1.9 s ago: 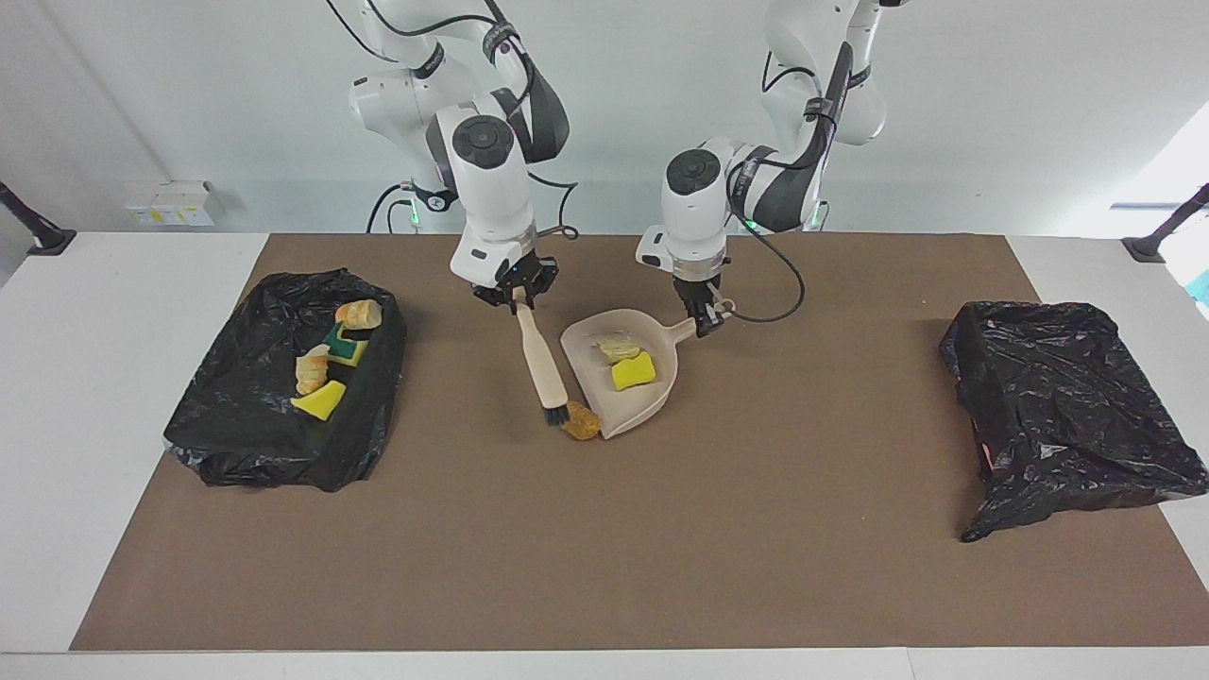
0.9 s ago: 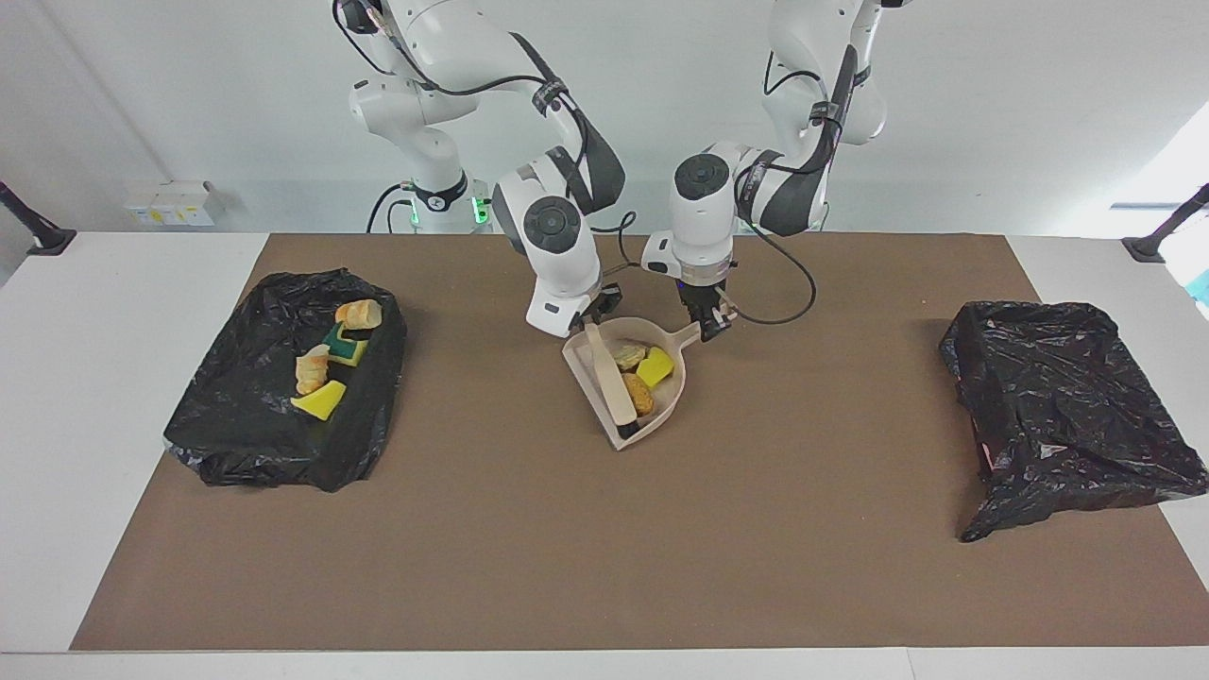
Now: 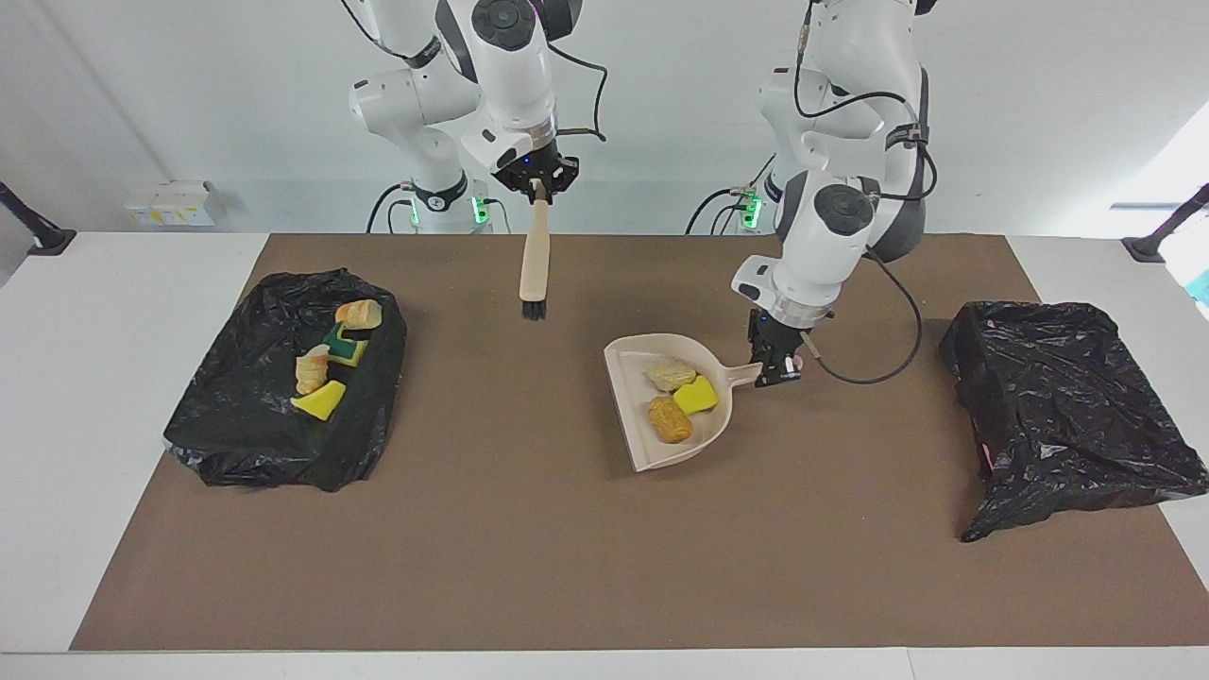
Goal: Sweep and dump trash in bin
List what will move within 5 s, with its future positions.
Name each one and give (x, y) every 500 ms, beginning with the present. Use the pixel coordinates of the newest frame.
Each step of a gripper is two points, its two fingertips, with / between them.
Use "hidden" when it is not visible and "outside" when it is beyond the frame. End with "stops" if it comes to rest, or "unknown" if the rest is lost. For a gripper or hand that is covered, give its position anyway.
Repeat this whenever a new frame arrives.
beige hand brush: (535, 255) (569, 270) (605, 285) (625, 291) stops
beige dustpan: (669, 397) (735, 400) (811, 389) (921, 372) (1016, 355) (1083, 366) (1143, 374) (1172, 369) (1189, 363) (1153, 352) (1056, 348)
orange-brown food piece: (667, 419) (729, 425) (807, 414) (919, 396) (1009, 379) (1031, 402) (1045, 421) (1031, 421) stops
pale tan food piece: (671, 374) (737, 380) (813, 368) (919, 351) (1002, 335) (1035, 350) (1059, 372) (1065, 399) stops
yellow sponge piece: (695, 395) (762, 404) (838, 393) (949, 376) (1042, 355) (1095, 364) (1137, 372) (1137, 370) (1133, 402) (1128, 423) (1128, 423)
robot's left gripper: (752, 369)/(759, 384) (829, 385)/(835, 402) (910, 372)/(918, 389) (1018, 355)/(1027, 372) (1121, 324)/(1134, 340) outside outside outside outside outside (1174, 282)/(1186, 300)
robot's right gripper: (535, 202)/(550, 202) (560, 218)/(574, 217) (596, 239)/(609, 238) (615, 248)/(628, 247) (616, 254)/(632, 253) (611, 249)/(657, 243) (577, 227)/(628, 221) (487, 231)/(542, 225) (417, 236)/(477, 234) (353, 220)/(417, 224) (330, 222)/(393, 228)

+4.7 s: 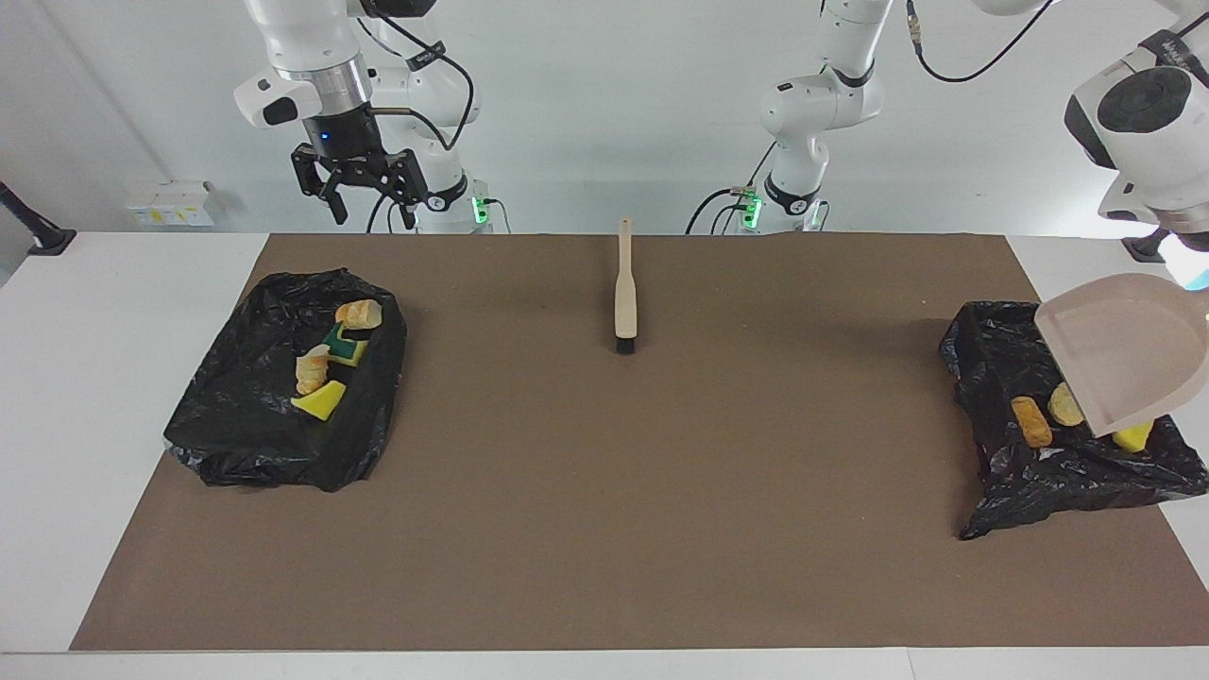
beige dustpan: (1128, 348) (1009, 348) (872, 351) (751, 363) (670, 390) (621, 423) stops
robot's left gripper: outside (1120, 286)/(1132, 304) (960, 286)/(973, 301) (811, 284)/(828, 295) (700, 304)/(717, 310) (637, 342)/(654, 346) (623, 352)/(654, 359) (693, 376)/(748, 379) (780, 376)/(840, 385) (891, 341)/(954, 348) (941, 303)/(1002, 303)
robot's right gripper: (345, 221)/(409, 226) (330, 224)/(393, 230) (295, 225)/(360, 229) (279, 237)/(345, 242) stops

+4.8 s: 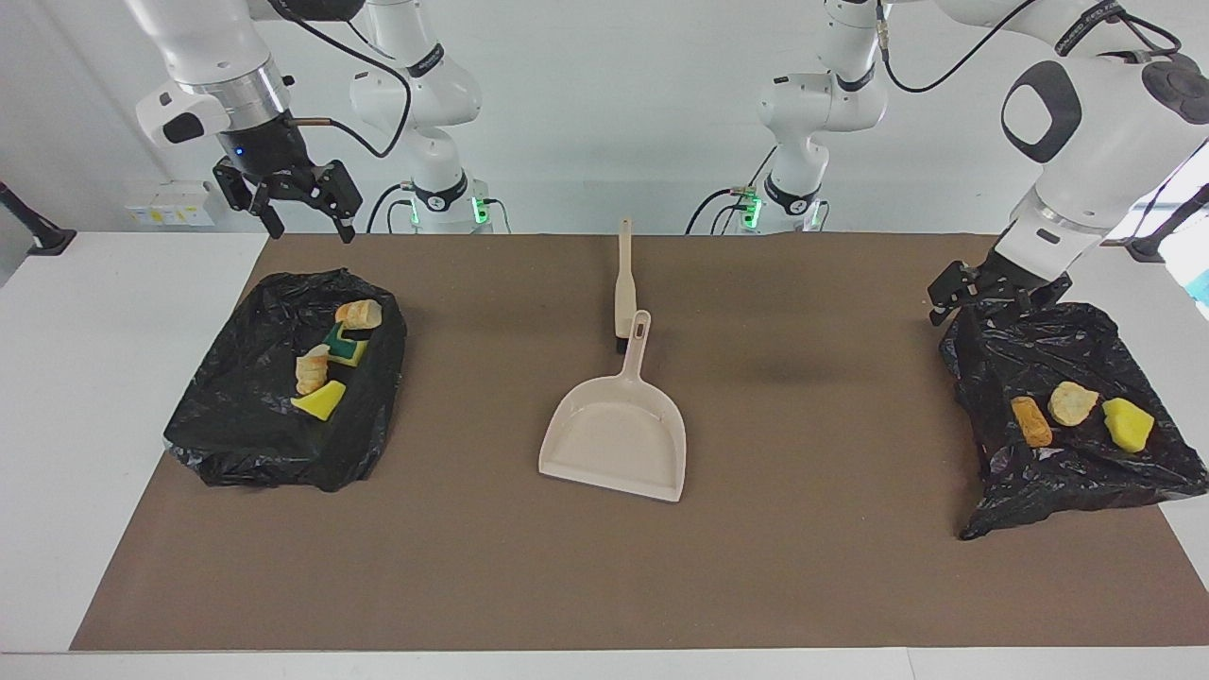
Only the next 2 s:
robot's left gripper: (940, 319)/(1001, 321) (940, 267)/(1001, 266) (938, 265)/(1001, 264) (929, 252)/(994, 252) (929, 252)/(995, 252)

